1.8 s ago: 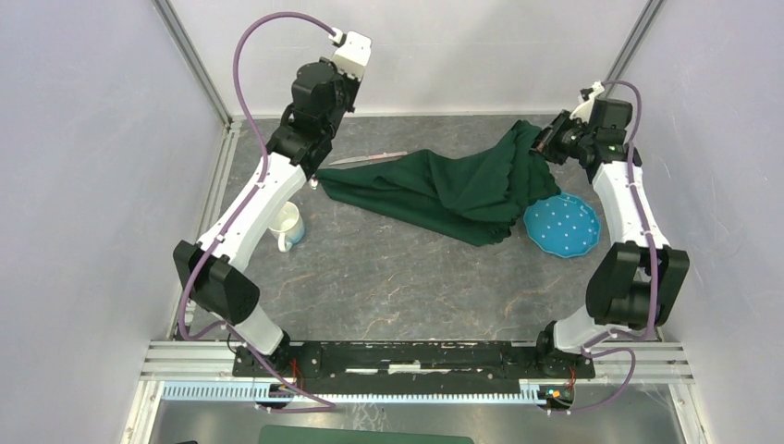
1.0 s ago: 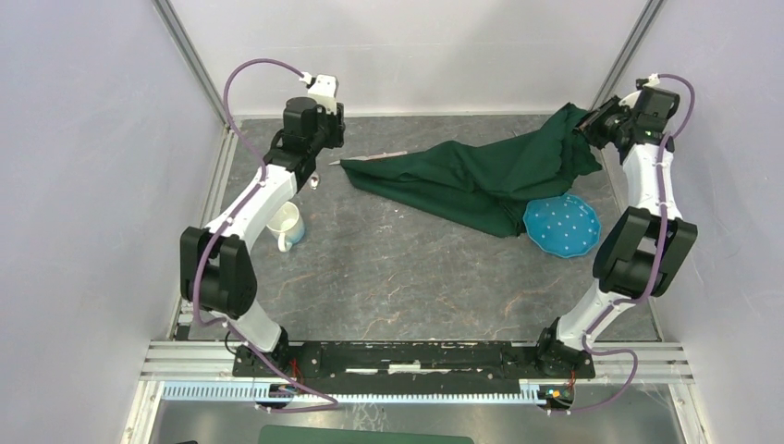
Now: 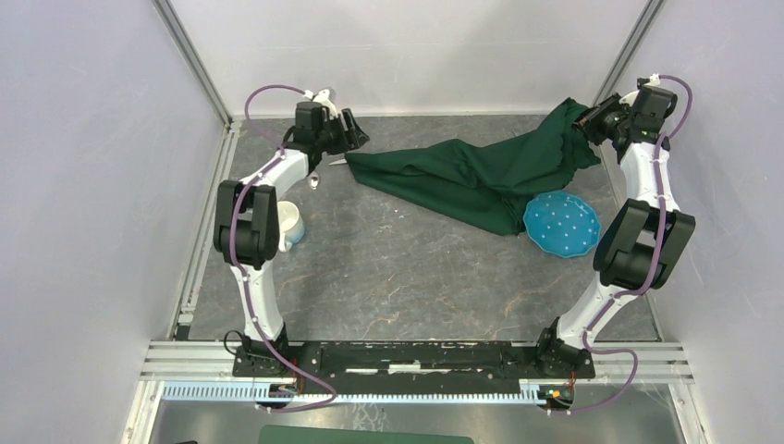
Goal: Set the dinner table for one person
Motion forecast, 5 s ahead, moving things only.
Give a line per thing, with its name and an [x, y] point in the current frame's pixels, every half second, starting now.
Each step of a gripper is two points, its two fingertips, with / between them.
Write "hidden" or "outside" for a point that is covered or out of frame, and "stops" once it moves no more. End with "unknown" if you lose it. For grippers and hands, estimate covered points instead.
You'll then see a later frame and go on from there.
dark green cloth placemat: [485, 172] [485, 170] [485, 169] [485, 168] [485, 167] [485, 166] [485, 166] [485, 166] [476, 157] [456, 139] [441, 113]
robot's left gripper: [350, 142]/[368, 138] [341, 145]/[355, 136] [338, 132]/[352, 127] [326, 127]/[341, 134] [337, 145]/[350, 155] [347, 154]/[359, 165] [347, 154]/[359, 164] [353, 159]/[353, 159] [349, 154]/[349, 154] [322, 105]/[322, 105] [297, 63]/[297, 63]
robot's right gripper: [567, 119]/[567, 119] [565, 118]/[565, 118] [566, 114]/[566, 114] [563, 113]/[563, 113] [563, 111]/[563, 111] [563, 108]/[563, 108] [563, 108]/[563, 108] [562, 108]/[562, 108] [560, 110]/[560, 110] [559, 106]/[559, 106] [565, 78]/[565, 78]

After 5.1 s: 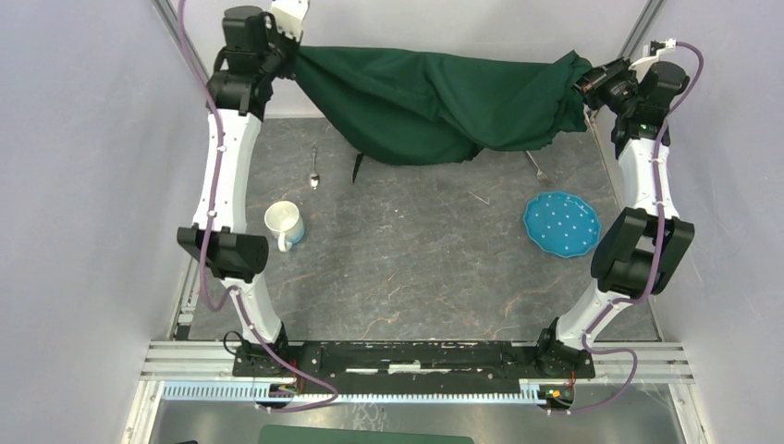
dark green cloth placemat: [439, 103] [408, 110] [400, 150] [416, 176] [421, 189] [432, 194] [434, 186] [429, 180] [429, 180] [425, 181] [421, 183]
robot's left gripper: [287, 49]/[287, 49] [240, 34]/[240, 34] [235, 66]/[235, 66] [266, 109]/[266, 109] [272, 125]/[272, 125] [312, 132]/[312, 132] [327, 125]/[327, 125] [331, 104]/[331, 104] [335, 102]/[335, 102] [331, 117]/[331, 117] [309, 124]/[309, 124]
robot's right gripper: [565, 74]/[565, 74] [568, 60]/[568, 60] [564, 92]/[564, 92] [552, 152]/[552, 152] [553, 158]/[553, 158] [548, 147]/[548, 147] [533, 135]/[540, 144] [533, 96]/[550, 115] [475, 149]/[494, 163] [477, 171]/[500, 181] [491, 187]/[518, 199]

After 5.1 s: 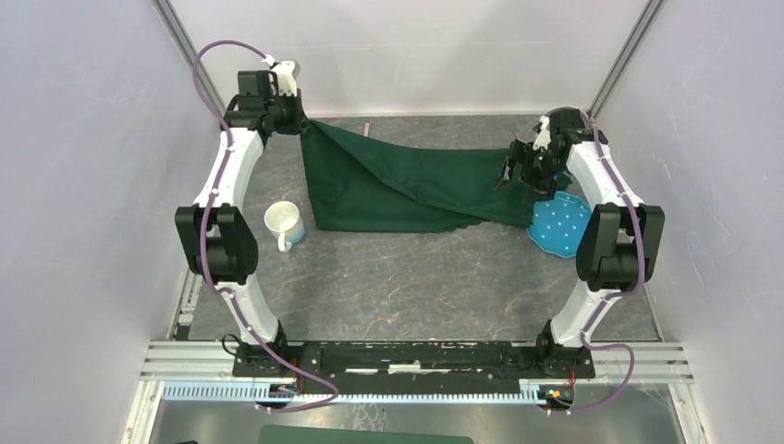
dark green cloth placemat: [420, 183] [407, 182] [397, 182] [397, 182] [396, 182] [390, 179] [387, 178] [386, 177] [383, 177] [387, 175] [392, 172]
robot's left gripper: [308, 123]/[308, 123] [291, 124]/[291, 124] [287, 124]/[287, 124] [286, 124]/[286, 124] [284, 125]/[284, 125] [277, 124]/[277, 124] stops
robot's right gripper: [494, 187]/[521, 199] [498, 191]/[526, 201] [494, 209]/[520, 220] [488, 206]/[512, 217] [488, 197]/[511, 206] [491, 201]/[515, 209] [488, 206]/[512, 214] [481, 201]/[503, 208] [486, 206]/[489, 207] [484, 181]/[484, 181] [499, 128]/[499, 128]

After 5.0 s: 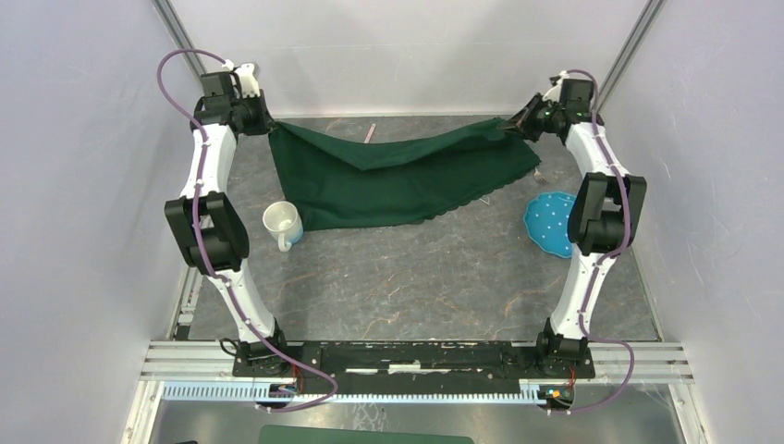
dark green cloth placemat: [392, 172] [392, 149] [392, 135] [395, 155] [397, 174] [401, 191] [407, 217] [408, 227] [409, 237] [413, 232] [413, 229]
robot's left gripper: [275, 125]/[275, 125] [265, 96]/[265, 96] [249, 63]/[249, 63] [237, 64]/[237, 64] [221, 73]/[221, 73] [219, 100]/[219, 100] [250, 131]/[250, 131] [275, 167]/[275, 167] [276, 164]/[276, 164] [279, 160]/[279, 160] [284, 160]/[284, 160]
robot's right gripper: [500, 127]/[500, 127] [525, 74]/[525, 74] [525, 62]/[525, 62] [531, 76]/[531, 76] [548, 73]/[548, 73] [553, 89]/[553, 89] [550, 132]/[550, 132] [544, 189]/[544, 189] [546, 178]/[546, 178] [546, 159]/[546, 159] [536, 152]/[536, 152]

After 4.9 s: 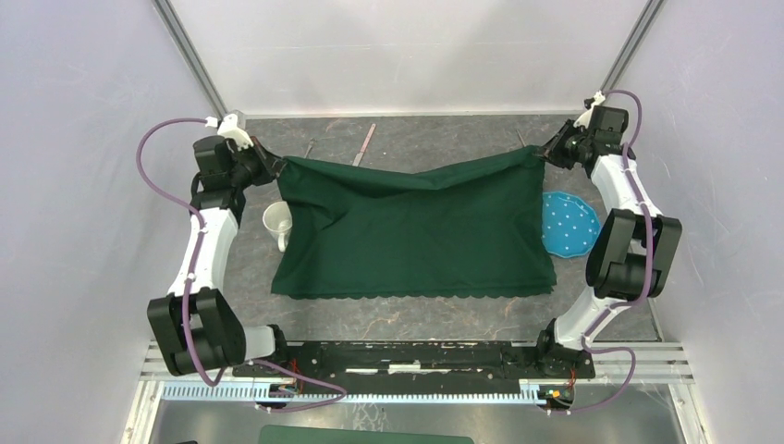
dark green cloth placemat: [413, 229] [413, 227] [413, 220] [414, 217] stops
robot's left gripper: [283, 160]/[283, 160] [283, 155]/[283, 155] [283, 145]/[283, 145] [285, 141]/[285, 141] [286, 143]/[286, 143] [288, 140]/[288, 140] [292, 136]/[293, 136] [278, 131]/[302, 121] [316, 132]/[342, 124] [350, 157]/[376, 149] [360, 177]/[384, 169]
robot's right gripper: [537, 153]/[537, 153] [535, 151]/[535, 151] [534, 147]/[534, 147] [533, 138]/[533, 138] [525, 140]/[525, 140] [525, 140]/[525, 140] [527, 137]/[527, 137] [517, 126]/[540, 142] [499, 124]/[519, 138] [451, 160]/[471, 172] [443, 184]/[465, 193]

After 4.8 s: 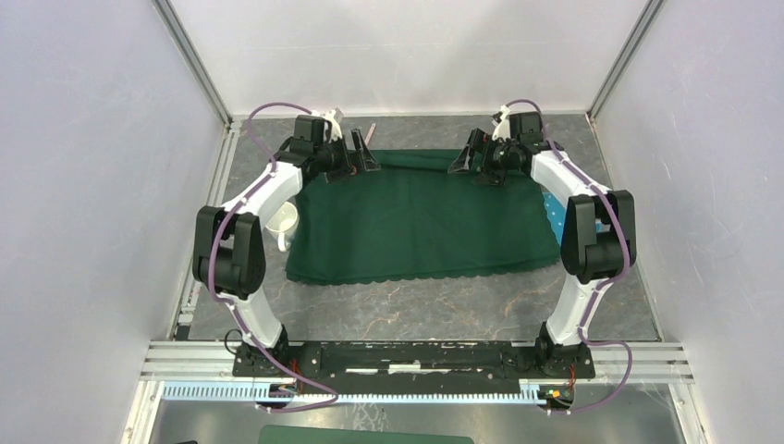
robot's left gripper: [354, 174]/[379, 167] [369, 180]/[391, 172] [373, 186]/[394, 177] [378, 191]/[398, 182] [381, 201]/[401, 193] [373, 221]/[395, 212] [367, 230]/[390, 221] [376, 198]/[398, 190] [377, 205]/[399, 197] [375, 211]/[397, 203] [370, 218]/[393, 210]
robot's right gripper: [449, 171]/[471, 181] [443, 196]/[466, 207] [442, 179]/[464, 189] [449, 182]/[472, 193] [451, 187]/[474, 197] [456, 207]/[481, 216] [460, 208]/[485, 217] [459, 168]/[483, 178] [456, 177]/[479, 187] [459, 172]/[482, 182] [459, 164]/[482, 173]

